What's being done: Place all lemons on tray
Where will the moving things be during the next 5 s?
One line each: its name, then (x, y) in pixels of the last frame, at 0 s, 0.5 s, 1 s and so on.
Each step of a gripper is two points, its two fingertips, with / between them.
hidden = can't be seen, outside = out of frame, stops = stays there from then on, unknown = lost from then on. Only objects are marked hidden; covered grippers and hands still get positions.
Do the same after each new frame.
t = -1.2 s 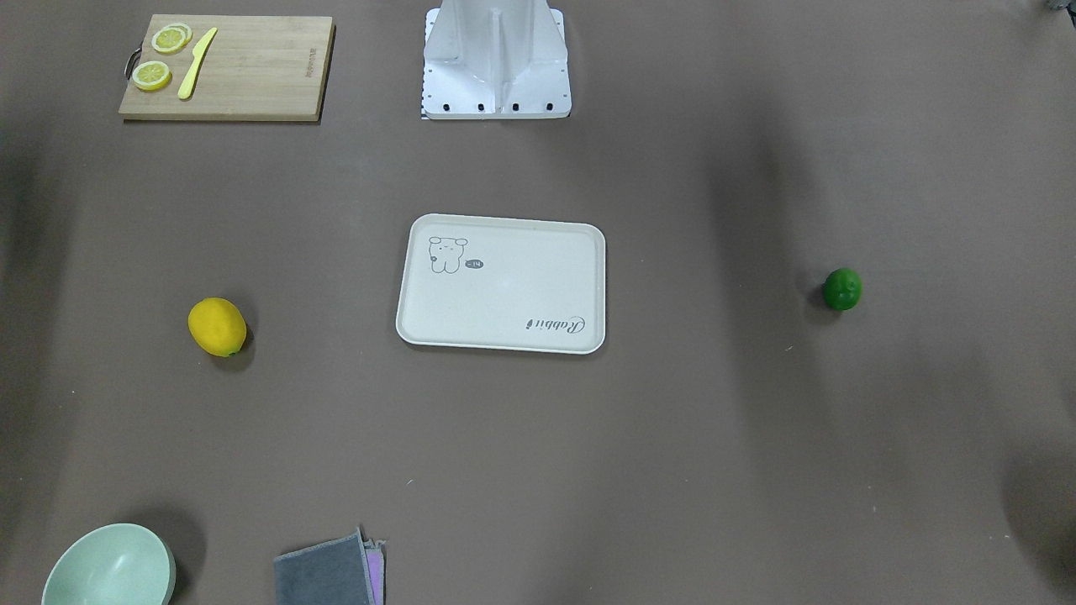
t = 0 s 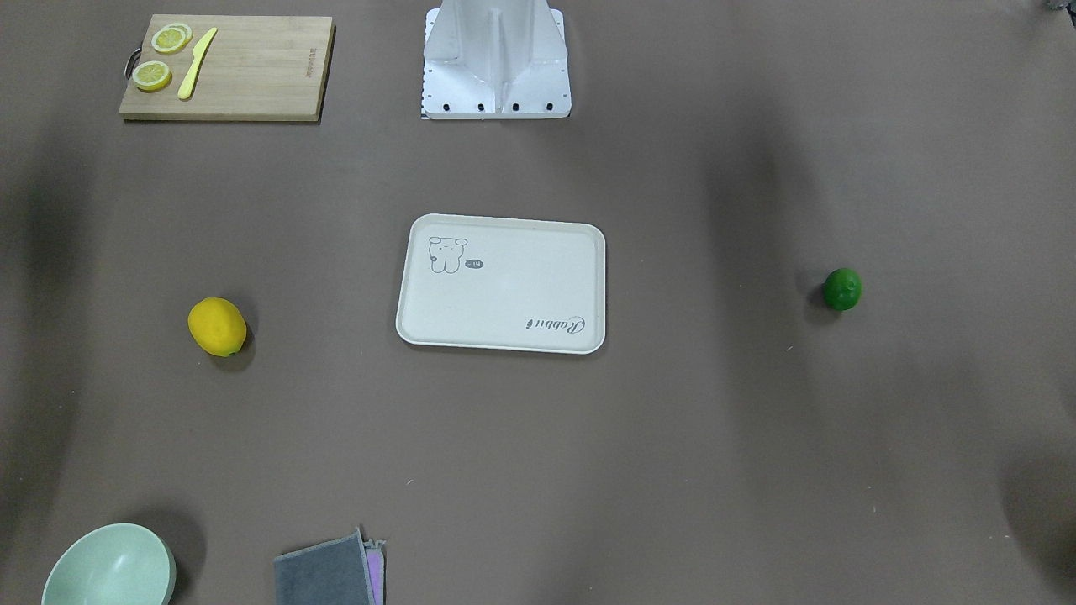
yellow lemon: (217, 326) (217, 326) (217, 326) (217, 326) (217, 326) (219, 328) (220, 329) (254, 332) (288, 336) (354, 307) (427, 272)
green lime: (842, 289) (842, 289) (842, 289) (842, 289) (842, 289) (842, 289) (842, 289) (842, 289) (842, 289) (852, 283) (865, 276)
robot's left gripper: outside outside (1009, 237)/(949, 240) (897, 266)/(842, 263) (864, 274)/(809, 267) (861, 276)/(805, 266) (870, 276)/(815, 264) (868, 280)/(814, 268) (867, 291)/(812, 280) (859, 291)/(821, 283) (876, 278)/(846, 272)
robot's right gripper: outside outside (111, 328)/(36, 339) (209, 321)/(139, 339) (242, 314)/(178, 334) (243, 314)/(181, 332) (248, 312)/(187, 330) (249, 314)/(205, 328) (298, 316)/(257, 338) (379, 283)/(344, 313) (434, 250)/(405, 282)

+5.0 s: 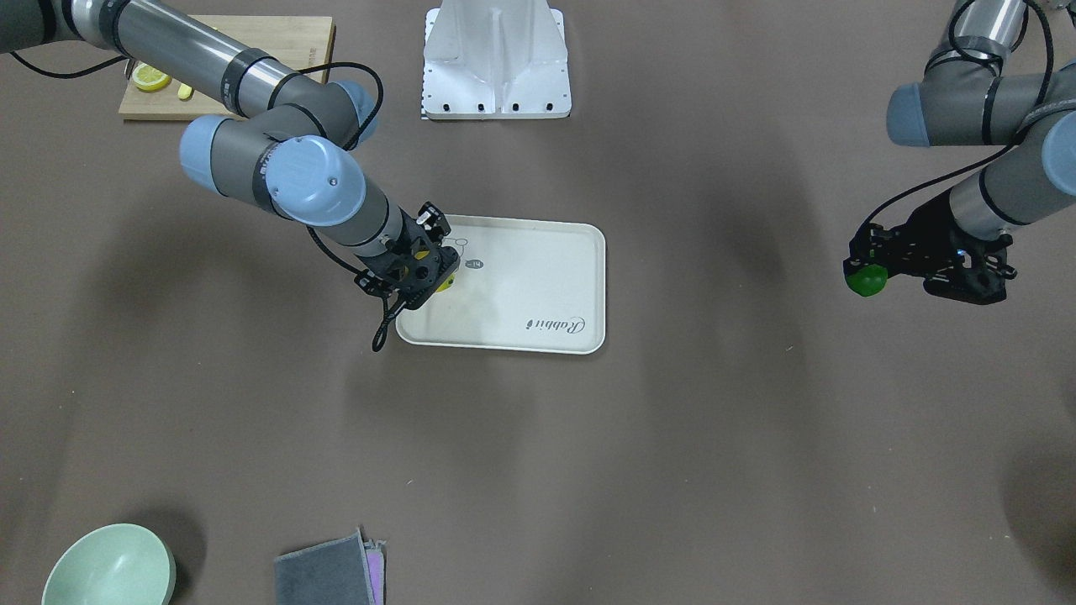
green lime: (866, 276) (765, 261) (664, 246) (580, 242) (550, 263) (545, 265) stops
robot's left gripper: (875, 276)/(845, 270) (796, 260)/(767, 253) (671, 233)/(642, 222) (590, 243)/(561, 232) (564, 266)/(536, 255) (564, 269)/(524, 256) (601, 280)/(546, 263) (738, 288)/(673, 268) (976, 269)/(901, 254) outside/(1032, 231) outside
robot's right gripper: (437, 248)/(408, 281) (445, 243)/(416, 276) (426, 260)/(383, 305) (350, 276)/(299, 320) (257, 288)/(201, 329) (139, 318)/(69, 353) (0, 336)/outside outside outside outside outside

